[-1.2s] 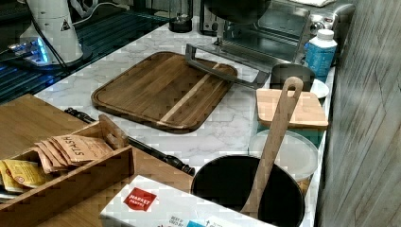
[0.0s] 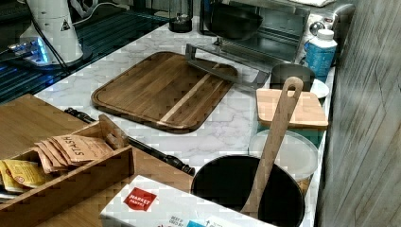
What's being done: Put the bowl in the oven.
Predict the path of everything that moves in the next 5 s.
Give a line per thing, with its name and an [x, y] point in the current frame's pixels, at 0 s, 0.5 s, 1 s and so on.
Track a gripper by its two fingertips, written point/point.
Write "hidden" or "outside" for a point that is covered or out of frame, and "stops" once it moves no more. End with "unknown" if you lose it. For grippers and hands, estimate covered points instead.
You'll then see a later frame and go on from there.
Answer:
black bowl: [234, 22] [231, 32] [248, 29] [268, 26] [274, 35] [276, 38] stops
robot gripper: [211, 18]/[218, 15] [212, 31]/[219, 28] [230, 30]/[236, 27] [248, 28]/[255, 24] [253, 34]/[266, 30] [250, 34]/[268, 30] [242, 30]/[264, 26] [233, 27]/[260, 23] [233, 23]/[263, 18] [234, 20]/[268, 13] [234, 20]/[268, 13]

